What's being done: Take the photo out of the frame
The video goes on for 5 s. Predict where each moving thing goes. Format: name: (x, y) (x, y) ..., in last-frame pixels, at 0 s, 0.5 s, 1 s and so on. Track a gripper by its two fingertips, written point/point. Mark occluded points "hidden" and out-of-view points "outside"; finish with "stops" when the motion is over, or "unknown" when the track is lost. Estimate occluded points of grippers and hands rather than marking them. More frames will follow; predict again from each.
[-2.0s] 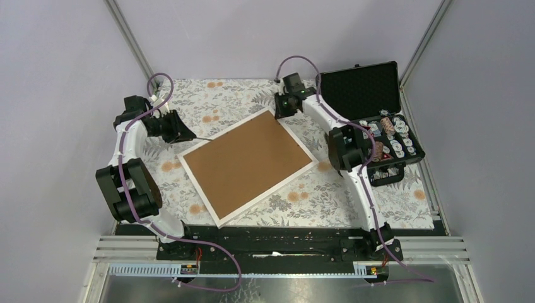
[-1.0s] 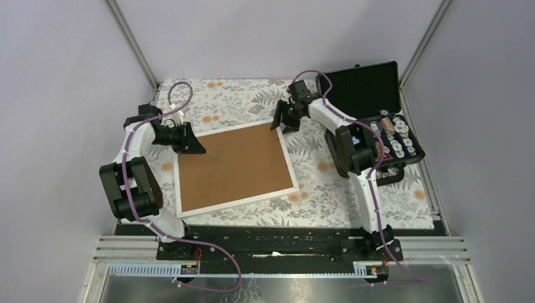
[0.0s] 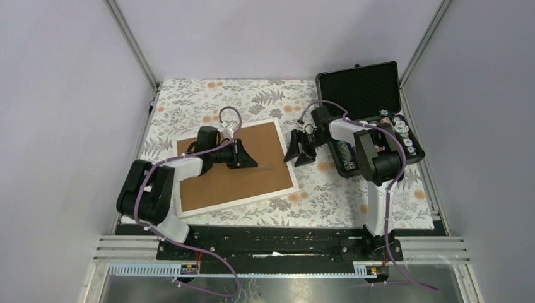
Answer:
orange-handled screwdriver: (256, 166) (261, 165) (257, 163) (232, 154) (226, 154) (225, 149) (222, 148) (222, 148) (216, 145) stops
robot's left gripper: (256, 164)/(257, 164) (262, 164)/(263, 163) (259, 163)/(261, 162) (230, 153)/(232, 152) (225, 154)/(227, 153) (224, 149)/(226, 148) (221, 148)/(222, 147) (220, 148)/(222, 147) (215, 146)/(217, 144) stops
robot's right gripper: (285, 160)/(294, 165) (286, 160)/(290, 163) (284, 159)/(288, 161) (267, 114)/(280, 113) (262, 123)/(272, 118) (275, 122)/(276, 121) (293, 143)/(305, 142) (271, 123)/(282, 111) (262, 132)/(267, 121) (273, 130)/(274, 127) (280, 133)/(282, 131)

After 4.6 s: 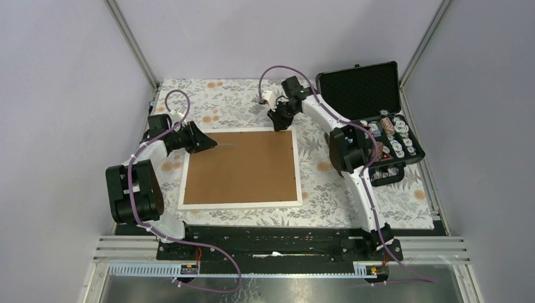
white picture frame with brown backing: (239, 168) (242, 169) (243, 174) (242, 178) (242, 178) (241, 177) (238, 172) (234, 162) stops
orange-handled screwdriver: (216, 145) (217, 149) (218, 152) (231, 162) (249, 175) (217, 148) (216, 145) (217, 136) (229, 146) (251, 169) (257, 172)
robot's left gripper: (215, 144)/(216, 143) (214, 148)/(216, 146) (216, 151)/(218, 150) (238, 160)/(240, 161) (249, 172)/(251, 172) (212, 149)/(214, 148) (216, 144)/(217, 143) (214, 132)/(215, 131) (230, 146)/(231, 145) (251, 171)/(252, 171) (258, 168)/(259, 168)
robot's right gripper: (277, 131)/(278, 128) (278, 131)/(280, 129) (273, 134)/(279, 130) (287, 138)/(299, 132) (300, 178)/(312, 181) (291, 178)/(302, 181) (289, 172)/(298, 177) (282, 158)/(292, 162) (283, 160)/(295, 164) (285, 166)/(294, 170) (283, 174)/(290, 176)

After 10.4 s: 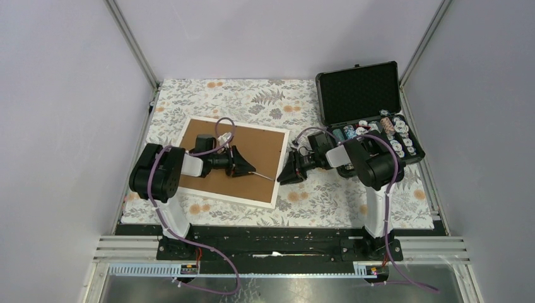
white picture frame with brown backing: (227, 161) (224, 159) (220, 157) (217, 156) (217, 160) (218, 169) stops
orange-handled screwdriver: (256, 172) (256, 168) (257, 163) (258, 158) (262, 164) (259, 149) (257, 134) (261, 135) (261, 140) (261, 145) (260, 149)
robot's left gripper: (255, 172)/(256, 170) (257, 164)/(259, 163) (256, 161)/(258, 160) (262, 159)/(266, 159) (264, 161)/(268, 163) (262, 161)/(265, 162) (261, 133)/(263, 132) (262, 131)/(263, 130) (255, 135)/(258, 132) (257, 149)/(260, 147) (262, 151)/(263, 150)
robot's right gripper: (277, 180)/(279, 183) (272, 178)/(274, 180) (268, 174)/(270, 176) (267, 171)/(269, 174) (267, 169)/(269, 171) (272, 159)/(278, 166) (270, 139)/(277, 136) (263, 142)/(264, 140) (267, 147)/(267, 147) (269, 152)/(269, 152) (268, 156)/(268, 156)

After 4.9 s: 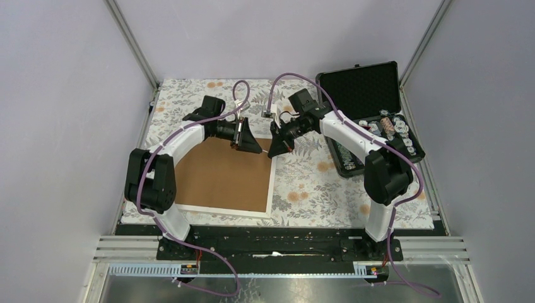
orange-handled screwdriver: (261, 150) (251, 146) (247, 148) (247, 153) (248, 156) (250, 156) (252, 155) (254, 151) (260, 146) (264, 142) (267, 158)
robot's left gripper: (261, 151)/(263, 150) (251, 148)/(252, 147) (245, 149)/(247, 148) (246, 155)/(247, 154) (248, 156)/(249, 154) (249, 156)/(249, 155) (250, 156)/(251, 155) (253, 153)/(254, 152) (261, 144)/(262, 144) (271, 140)/(273, 141) (284, 154)/(286, 154)
robot's right gripper: (268, 156)/(268, 156) (268, 153)/(272, 145) (279, 151)/(287, 152) (278, 156)/(283, 158) (274, 158)/(278, 160) (273, 159)/(276, 161) (273, 159)/(276, 161) (273, 160)/(275, 161) (273, 159)/(275, 161) (273, 160)/(275, 161) (269, 162)/(271, 163)

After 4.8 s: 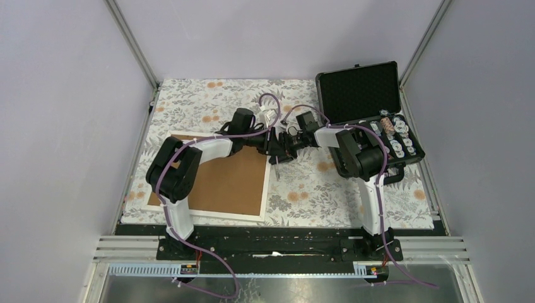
orange-handled screwdriver: (275, 162) (255, 152) (253, 129) (251, 141) (251, 151) (253, 156) (249, 156) (244, 155) (244, 155) (246, 156) (249, 156)
robot's left gripper: (286, 154)/(287, 155) (264, 147)/(265, 147) (256, 128)/(257, 127) (254, 134)/(257, 132) (248, 152)/(250, 152) (253, 158)/(254, 158) (250, 160)/(251, 159) (243, 153)/(244, 153) (243, 156)/(244, 155) (245, 158)/(247, 157) (248, 155)/(249, 155)
robot's right gripper: (269, 162)/(271, 163) (269, 151)/(277, 154) (254, 152)/(261, 147) (256, 152)/(256, 152) (264, 169)/(264, 169) (263, 170)/(263, 170) (267, 168)/(270, 162) (274, 156)/(280, 156) (271, 156)/(276, 157) (268, 161)/(272, 162) (268, 162)/(270, 162)

